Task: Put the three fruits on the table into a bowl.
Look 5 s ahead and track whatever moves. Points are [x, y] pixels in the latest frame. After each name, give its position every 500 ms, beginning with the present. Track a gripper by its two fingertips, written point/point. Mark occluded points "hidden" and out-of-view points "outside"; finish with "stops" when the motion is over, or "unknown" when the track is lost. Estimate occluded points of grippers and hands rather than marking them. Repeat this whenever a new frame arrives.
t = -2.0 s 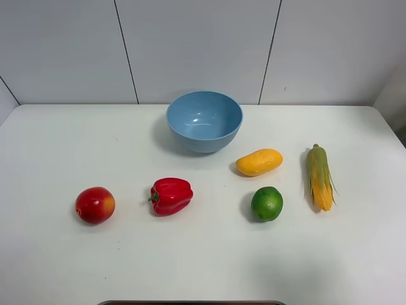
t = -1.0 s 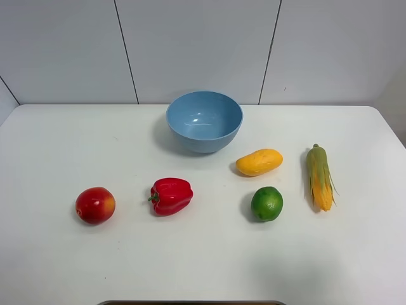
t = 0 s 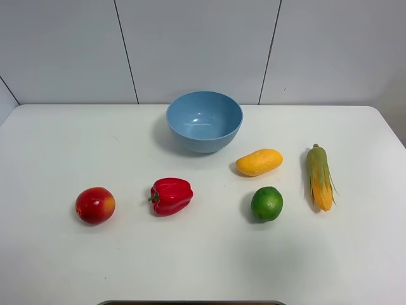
black robot gripper: outside outside [305, 120]/[369, 125] [277, 149]/[339, 154] [265, 180]/[320, 186] [247, 192]/[299, 201] [244, 201]/[294, 210] [247, 206]/[295, 214] [248, 208]/[295, 216] [249, 212]/[295, 218] [252, 213]/[293, 218]

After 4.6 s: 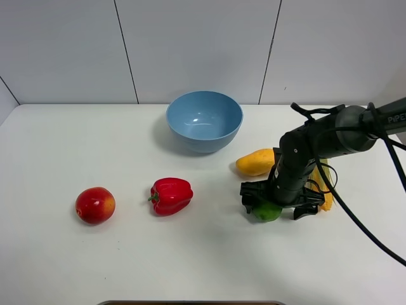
green lime: [267, 204] [270, 204] [273, 204] [280, 194] [288, 177] [296, 160] [299, 121] [294, 65] [259, 39] [221, 50] [209, 80]
black robot gripper: [249, 212]/[295, 219] [252, 213]/[292, 218] [256, 213]/[289, 218] [261, 204]/[294, 207] [268, 187]/[304, 191] [274, 171]/[315, 174] [274, 132]/[318, 133] [266, 78]/[313, 76] [236, 54]/[276, 46] [204, 65]/[232, 53] [194, 93]/[216, 82]

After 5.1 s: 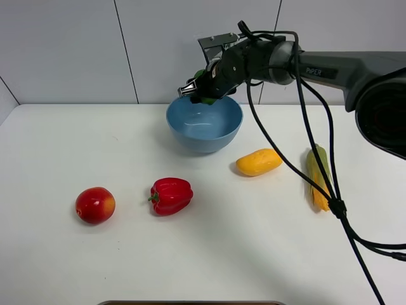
green lime: [206, 87] [205, 106] [205, 118] [206, 123] [207, 127] stops
black robot gripper: [192, 100]/[212, 88] [191, 119]/[210, 106] [189, 128]/[210, 113] [185, 129]/[211, 110] [182, 131]/[212, 108] [191, 106]/[224, 80] [211, 74]/[247, 44] [238, 56]/[271, 23] [273, 76]/[291, 46] [291, 104]/[300, 80] [285, 141]/[288, 117]

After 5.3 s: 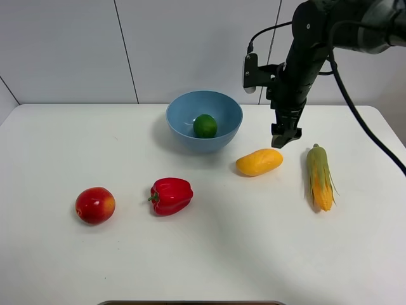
yellow mango: [259, 162] [259, 162] [259, 162] [259, 162] [259, 162] [266, 164] [268, 165] [267, 164] [266, 158] [266, 143] [273, 116]
black robot gripper: [277, 147]/[280, 123] [271, 161]/[273, 137] [266, 173]/[268, 147] [262, 181]/[263, 154] [258, 184]/[260, 157] [262, 181]/[264, 160] [265, 181]/[266, 161] [263, 180]/[265, 160] [262, 174]/[264, 154] [261, 159]/[263, 139] [266, 134]/[270, 112]

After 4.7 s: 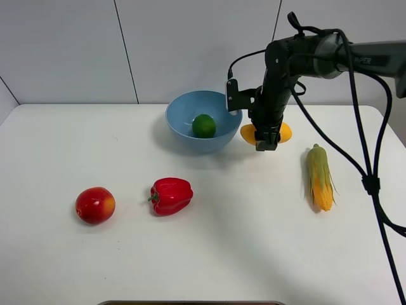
yellow mango: [266, 133] [277, 103] [263, 67] [225, 46] [212, 60] [206, 82] [200, 104] [193, 118] [194, 132] stops
black robot gripper: [261, 150]/[263, 130] [270, 121]/[275, 98] [249, 86]/[265, 64] [207, 61]/[231, 43] [195, 73]/[219, 57] [191, 94]/[212, 79] [187, 115]/[206, 100] [184, 120]/[210, 97] [183, 106]/[212, 81] [200, 39]/[236, 6] outside

